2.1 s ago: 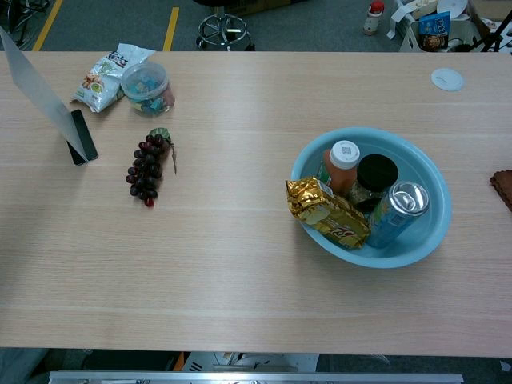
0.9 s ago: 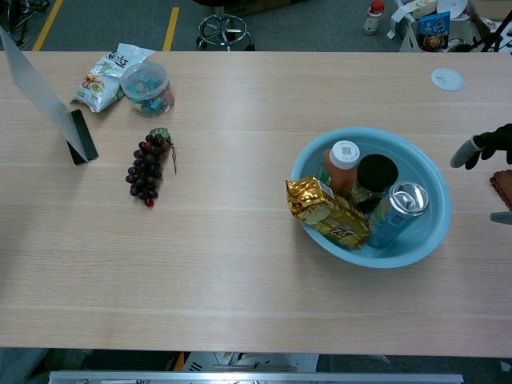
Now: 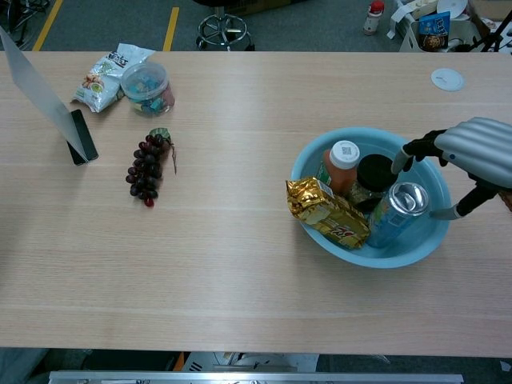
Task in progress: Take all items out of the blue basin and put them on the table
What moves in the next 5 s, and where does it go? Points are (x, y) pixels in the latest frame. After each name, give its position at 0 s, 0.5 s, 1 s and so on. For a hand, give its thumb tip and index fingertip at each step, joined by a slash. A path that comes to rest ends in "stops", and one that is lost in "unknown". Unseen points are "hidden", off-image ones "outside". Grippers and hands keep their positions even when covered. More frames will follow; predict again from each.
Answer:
blue drink can: (397, 214) (397, 214) (395, 210) (398, 200) (432, 137) (451, 94) (432, 82) (382, 87) (357, 95) stops
glass jar with black lid: (370, 185) (370, 185) (370, 185) (369, 183) (366, 171) stops
five-fingered robot hand: (431, 214)/(394, 171) (415, 223)/(378, 183) (408, 219)/(379, 185) (412, 210)/(383, 174) (451, 149)/(425, 105) (470, 101)/(449, 59) (445, 85)/(429, 50) (393, 89)/(380, 54) (366, 95)/(354, 64) (366, 99)/(355, 67) (368, 96)/(351, 59)

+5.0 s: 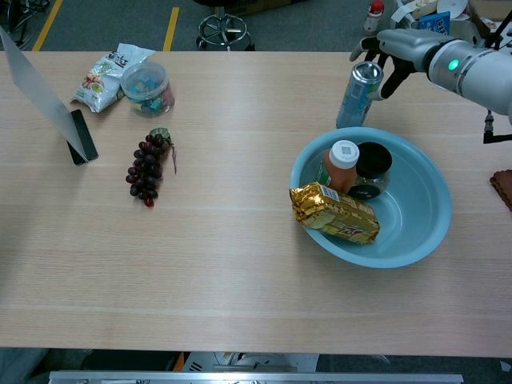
orange juice bottle with white cap: (337, 174) (337, 174) (337, 174) (337, 174) (337, 174) (337, 174) (337, 174) (337, 173) (334, 171) (350, 142) (409, 95)
five-fingered robot hand: (368, 96)/(351, 59) (374, 86)/(348, 24) (374, 126)/(327, 58) (379, 179)/(317, 109) (362, 186)/(302, 122) (354, 190)/(306, 141) (353, 188)/(317, 153) (352, 185)/(322, 154) (348, 182)/(320, 150) (368, 153)/(338, 116) (432, 105)/(407, 62)

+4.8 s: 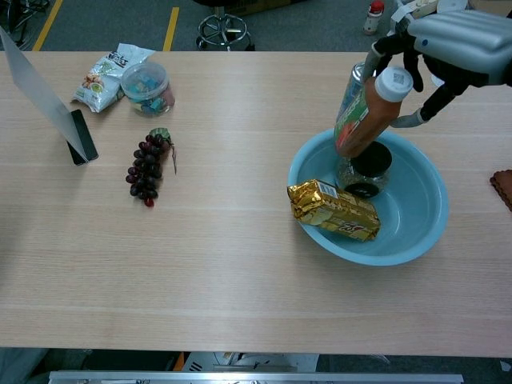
orange juice bottle with white cap: (371, 113) (465, 69) (459, 111) (452, 131) (452, 138) stops
gold foil biscuit pack: (333, 210) (333, 210) (333, 210) (333, 210) (333, 210) (333, 210) (333, 210) (333, 210) (333, 210) (334, 209) (345, 186)
five-fingered robot hand: (392, 123)/(364, 82) (491, 78)/(470, 32) (478, 117)/(459, 78) (467, 138)/(450, 104) (466, 145)/(448, 112) (479, 118)/(454, 69) (449, 134)/(402, 60) (384, 188)/(325, 121) (355, 217)/(295, 156) (334, 216)/(299, 177) (339, 188)/(313, 151)

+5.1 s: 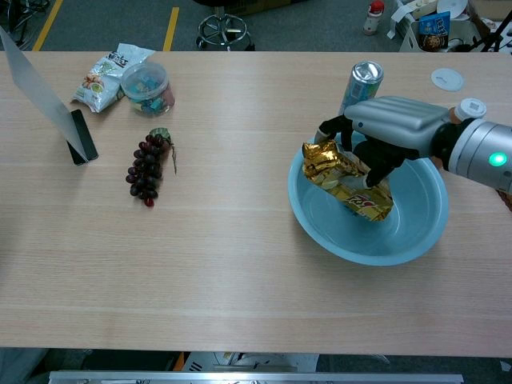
gold foil biscuit pack: (347, 180) (357, 113) (307, 71) (268, 71) (238, 126) stops
five-fingered robot hand: (341, 181)/(316, 143) (354, 110)/(336, 62) (302, 66)/(286, 18) (258, 66)/(244, 26) (255, 85)/(227, 24) (278, 88)/(232, 24) (390, 145)/(336, 90) (398, 167)/(350, 122) (387, 174)/(343, 129) (385, 178)/(347, 139) (384, 178)/(351, 144)

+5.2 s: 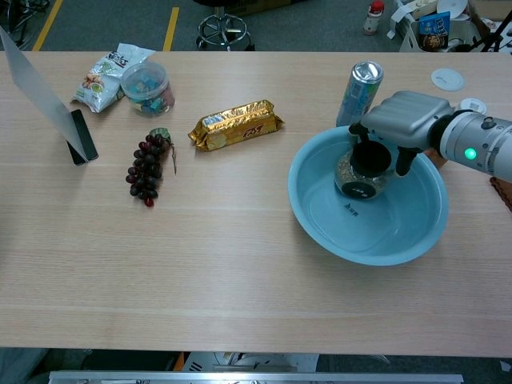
glass jar with black lid: (363, 170) (362, 170) (359, 169) (340, 154) (299, 137) (249, 125) (242, 149) (238, 156) stops
five-fingered robot hand: (384, 176)/(353, 145) (382, 174)/(350, 146) (380, 174)/(349, 145) (364, 158)/(332, 126) (322, 138)/(291, 106) (268, 124)/(241, 94) (253, 149)/(226, 122) (248, 136)/(213, 94) (329, 69)/(299, 19) outside outside

